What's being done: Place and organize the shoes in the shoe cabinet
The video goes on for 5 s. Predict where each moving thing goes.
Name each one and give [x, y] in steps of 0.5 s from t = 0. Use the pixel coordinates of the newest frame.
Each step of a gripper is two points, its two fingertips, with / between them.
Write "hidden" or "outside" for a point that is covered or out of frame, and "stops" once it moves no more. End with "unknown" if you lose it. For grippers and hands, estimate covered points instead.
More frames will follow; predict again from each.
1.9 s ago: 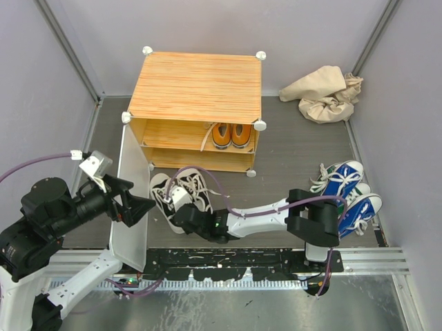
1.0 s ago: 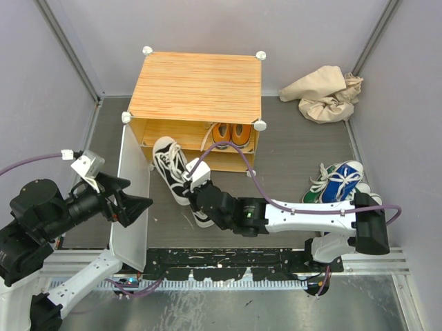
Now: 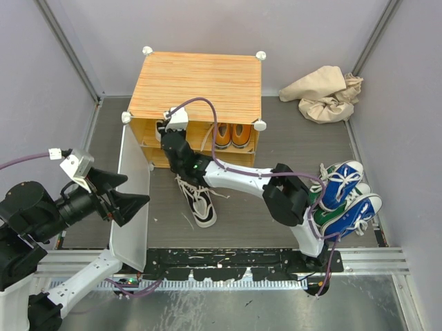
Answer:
black sneaker with white laces: [196, 197] [196, 197] [196, 197] [196, 197] [196, 197] [196, 197] [195, 197] [189, 188] [185, 168] [187, 141] [185, 122]
robot's left gripper: [129, 177]/[149, 196] [131, 179]/[152, 196] [132, 179]/[152, 196] [134, 179]/[155, 196] [139, 179]/[160, 195] [142, 180]/[162, 194] [140, 181]/[161, 196] [137, 181]/[157, 196] [132, 181]/[153, 197] stops
robot's right gripper: [165, 127]/[167, 127] [158, 126]/[160, 126] [148, 130]/[166, 129] [158, 162]/[180, 154] [197, 208]/[214, 195] [196, 219]/[211, 207] [205, 213]/[205, 213] [203, 205]/[204, 205] [197, 187]/[198, 186] [196, 148]/[198, 148] [181, 129]/[182, 129]

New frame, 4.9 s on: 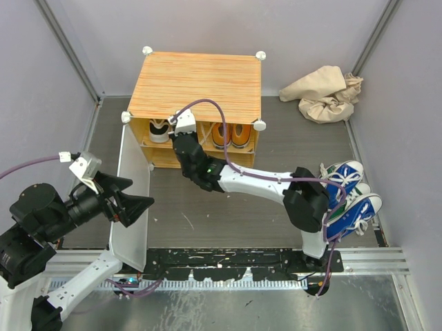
blue sneaker with white laces: [341, 185] [341, 185] [341, 185] [341, 185] [341, 185] [340, 185] [333, 180] [291, 174] [270, 187] [248, 206] [198, 207]
robot's left gripper: [133, 181]/[154, 198] [134, 182]/[155, 198] [136, 182]/[156, 198] [139, 186]/[158, 203] [153, 189]/[168, 207] [158, 191]/[173, 210] [159, 191]/[174, 209] [159, 186]/[175, 202] [151, 186]/[169, 200] stops
robot's right gripper: [181, 129]/[182, 129] [185, 127]/[187, 127] [176, 139]/[196, 134] [233, 176]/[260, 175] [305, 165]/[327, 179] [329, 181]/[345, 199] [331, 196]/[332, 196] [304, 182]/[305, 183] [278, 200]/[278, 200] [267, 220]/[268, 220] [208, 212]/[215, 210]

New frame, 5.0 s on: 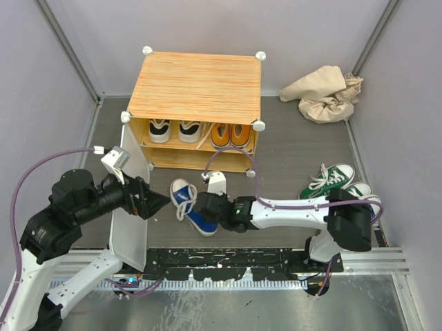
blue sneaker with white laces: [351, 218] [351, 218] [351, 218] [351, 218] [346, 216] [318, 200] [310, 195] [310, 196] [311, 192] [295, 175] [260, 181]
green sneaker with white laces: [327, 185] [327, 185] [327, 185] [327, 185] [311, 182] [273, 181] [262, 181] stops
green sneaker with white laces: [341, 205] [341, 205] [341, 205] [341, 205] [328, 198] [293, 189] [283, 187] stops
robot's left gripper: [150, 186]/[170, 198] [149, 190]/[168, 204] [158, 193]/[172, 210] [159, 197]/[172, 215] [163, 196]/[177, 212] [165, 193]/[180, 207] [165, 192]/[181, 206] [164, 196]/[179, 212] [164, 196]/[179, 211] [157, 187]/[172, 203] [155, 184]/[172, 199]
robot's right gripper: [205, 211]/[215, 208] [242, 190]/[267, 193] [303, 181]/[325, 196] [313, 193]/[329, 211] [315, 202]/[315, 202] [263, 198]/[271, 200] [276, 182]/[301, 190] [296, 197]/[312, 208] [305, 196]/[305, 196] [284, 186]/[285, 186] [243, 222]/[244, 222]

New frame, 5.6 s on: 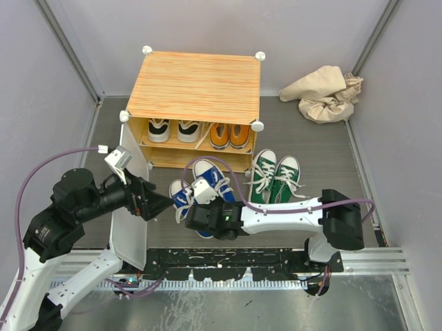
blue sneaker with white laces: [192, 208] [192, 208] [192, 208] [192, 208] [192, 208] [189, 201] [184, 188] [178, 175] [168, 174] stops
blue sneaker with white laces: [215, 188] [206, 187] [208, 188] [209, 189] [209, 189] [207, 185] [204, 178] [199, 169] [194, 165] stops
robot's left gripper: [157, 187]/[174, 200] [155, 188]/[172, 201] [154, 189]/[171, 202] [153, 190]/[171, 203] [152, 191]/[170, 204] [151, 192]/[169, 205] [149, 194]/[167, 207] [148, 196]/[166, 209] [146, 198]/[164, 211] stops
robot's right gripper: [221, 205]/[221, 205] [211, 200]/[211, 200] [208, 205]/[218, 197] [199, 210]/[218, 196] [202, 218]/[220, 203] [214, 209]/[214, 209] [205, 197]/[206, 197] [194, 183]/[195, 183] [172, 172]/[188, 170] [161, 200]/[176, 190] [171, 201]/[184, 192]

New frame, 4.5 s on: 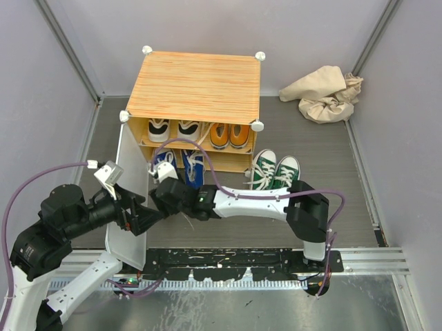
blue sneaker with white laces: [166, 174] [166, 174] [166, 173] [165, 164] [164, 149] [162, 142] stops
robot's right gripper: [161, 205]/[176, 194] [171, 200]/[184, 192] [175, 194]/[177, 192] [178, 184]/[179, 184] [170, 159]/[171, 159] [165, 155]/[166, 155] [155, 155]/[165, 155] [155, 163]/[165, 162] [151, 171]/[160, 169] [157, 161]/[163, 160] [156, 159]/[164, 157]

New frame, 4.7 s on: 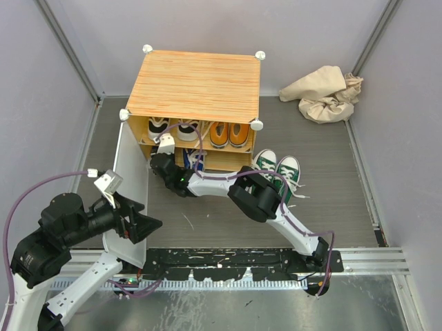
blue sneaker with white laces: [193, 163] [193, 163] [193, 163] [193, 163] [189, 154] [186, 145] [185, 143] [185, 140] [185, 138] hidden hidden
robot's right gripper: [156, 158]/[162, 157] [157, 172]/[172, 167] [173, 181]/[192, 174] [193, 178]/[196, 177] [190, 163]/[192, 163] [188, 151]/[189, 151] [185, 151]/[187, 150] [185, 149]/[186, 149] [184, 148]/[185, 148] [176, 150]/[192, 147] [196, 169]/[216, 165]

